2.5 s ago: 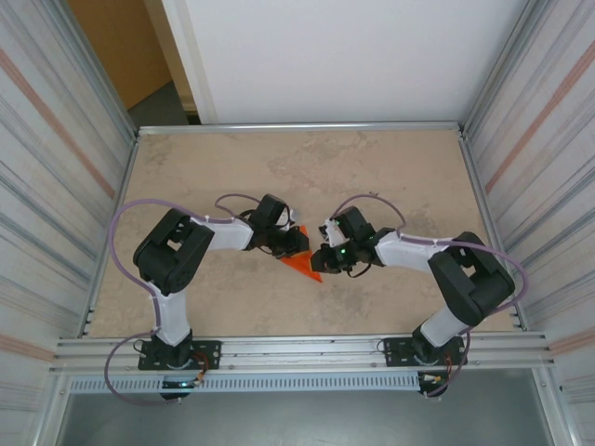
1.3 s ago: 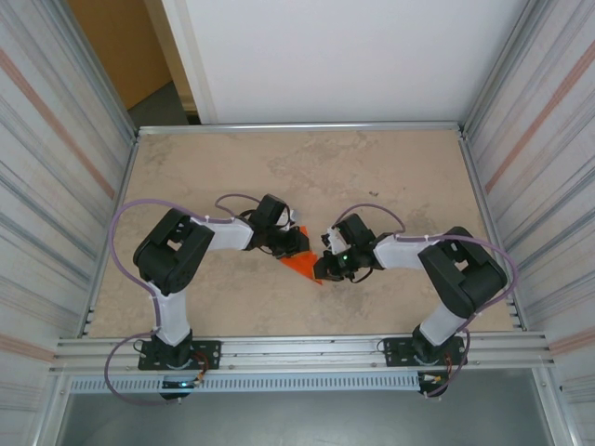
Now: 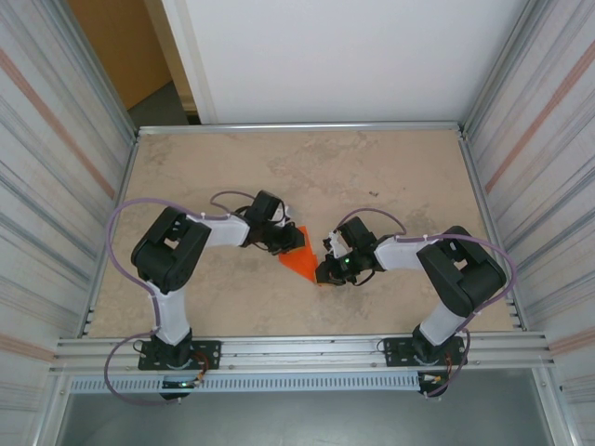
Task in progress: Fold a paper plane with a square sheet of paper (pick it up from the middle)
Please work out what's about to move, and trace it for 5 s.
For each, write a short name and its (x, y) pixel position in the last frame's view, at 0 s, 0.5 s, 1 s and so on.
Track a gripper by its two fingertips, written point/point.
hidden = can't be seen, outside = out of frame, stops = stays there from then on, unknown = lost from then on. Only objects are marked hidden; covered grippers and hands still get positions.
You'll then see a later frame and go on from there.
robot's left gripper: (303, 247)/(306, 246) (302, 242)/(304, 241) (303, 243)/(305, 242) (303, 243)/(305, 242) (302, 240)/(304, 239) (306, 254)/(308, 253) (296, 243)/(298, 243) (270, 217)/(271, 217) (300, 239)/(301, 238) (300, 248)/(300, 248) (299, 248)/(300, 248)
robot's right gripper: (315, 281)/(317, 282) (315, 281)/(317, 282) (311, 264)/(315, 265) (306, 262)/(308, 262) (309, 266)/(310, 266) stops

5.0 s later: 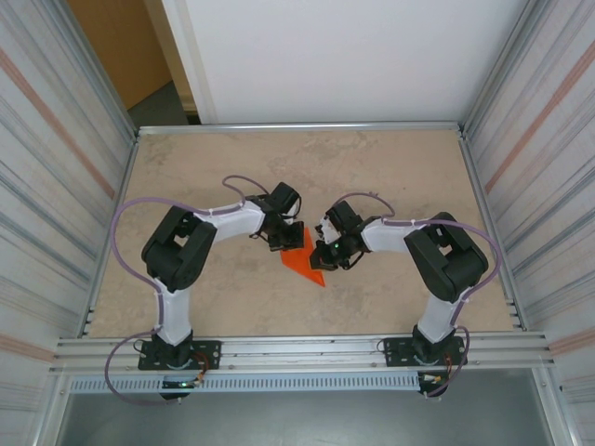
orange folded paper: (301, 254) (301, 256) (299, 254) (299, 254) (299, 254) (297, 221) (292, 204) (290, 200) (283, 200) (273, 198) (258, 213)
robot's left gripper: (299, 248)/(300, 248) (299, 248)/(299, 248) (295, 238)/(304, 236) (259, 246)/(274, 239) (256, 249)/(271, 240) (274, 236)/(286, 229) (293, 228)/(299, 226) (304, 224)/(306, 224) (302, 226)/(303, 226) (282, 226)/(283, 226) (256, 241)/(257, 241)
robot's right gripper: (310, 268)/(311, 268) (324, 287)/(325, 287) (323, 265)/(330, 266) (308, 252)/(314, 253) (303, 255)/(305, 255) (300, 224)/(300, 224) (300, 206)/(300, 206) (299, 204)/(299, 204) (309, 198)/(313, 204) (332, 208)/(344, 213) (365, 214)/(378, 221)

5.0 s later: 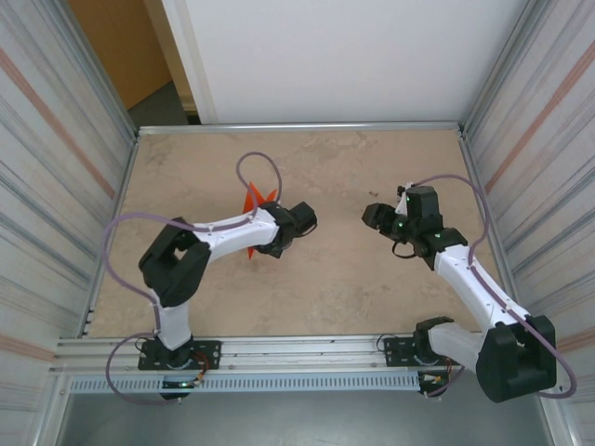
orange folded paper: (258, 213) (268, 223) (273, 227) (274, 230) (276, 231) (283, 227) (293, 218) (304, 235) (306, 236) (306, 242) (306, 244)
robot's left gripper: (257, 241)/(257, 241) (266, 248)/(271, 251) (277, 250)/(286, 255) (271, 234)/(290, 237) (215, 257)/(234, 247) (221, 260)/(239, 249) (251, 255)/(268, 249) (285, 253)/(293, 251) (301, 251)/(304, 250) (304, 257)/(305, 256) (303, 258)/(304, 258)
robot's right gripper: (365, 214)/(378, 221) (367, 220)/(380, 227) (368, 219)/(381, 227) (345, 224)/(361, 228) (265, 234)/(282, 230) (271, 229)/(273, 229) (291, 222)/(292, 222) (309, 238)/(310, 238) (311, 238)/(312, 239) (311, 243)/(314, 245) (316, 243)/(323, 247)

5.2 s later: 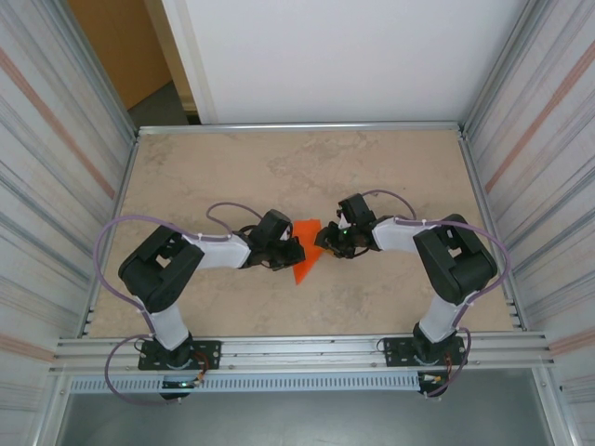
robot's left gripper: (303, 259)/(304, 259) (302, 258)/(305, 257) (299, 247)/(310, 251) (301, 250)/(312, 258) (304, 253)/(310, 259) (306, 258)/(308, 259) (305, 262)/(305, 262) (307, 264)/(307, 264) stops
robot's right gripper: (316, 244)/(322, 248) (318, 245)/(318, 245) (317, 243)/(317, 243) (318, 240)/(318, 240) (318, 240)/(318, 240) (320, 234)/(331, 247) (340, 229)/(354, 241) (327, 242)/(345, 247) (313, 245)/(332, 248) stops

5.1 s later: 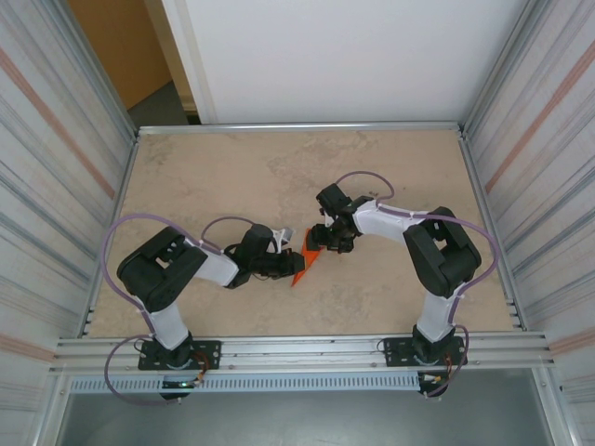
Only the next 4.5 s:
robot's left gripper: (305, 267)/(308, 266) (305, 267)/(306, 267) (306, 266)/(306, 266) (307, 266)/(307, 266) (307, 266)/(307, 266) (306, 266)/(308, 265) (304, 267)/(307, 265) (301, 269)/(305, 267) (294, 274)/(298, 272) (295, 269)/(300, 267)
robot's right gripper: (311, 249)/(331, 250) (312, 247)/(331, 249) (315, 247)/(332, 250) (307, 243)/(314, 245) (303, 243)/(309, 245) stops

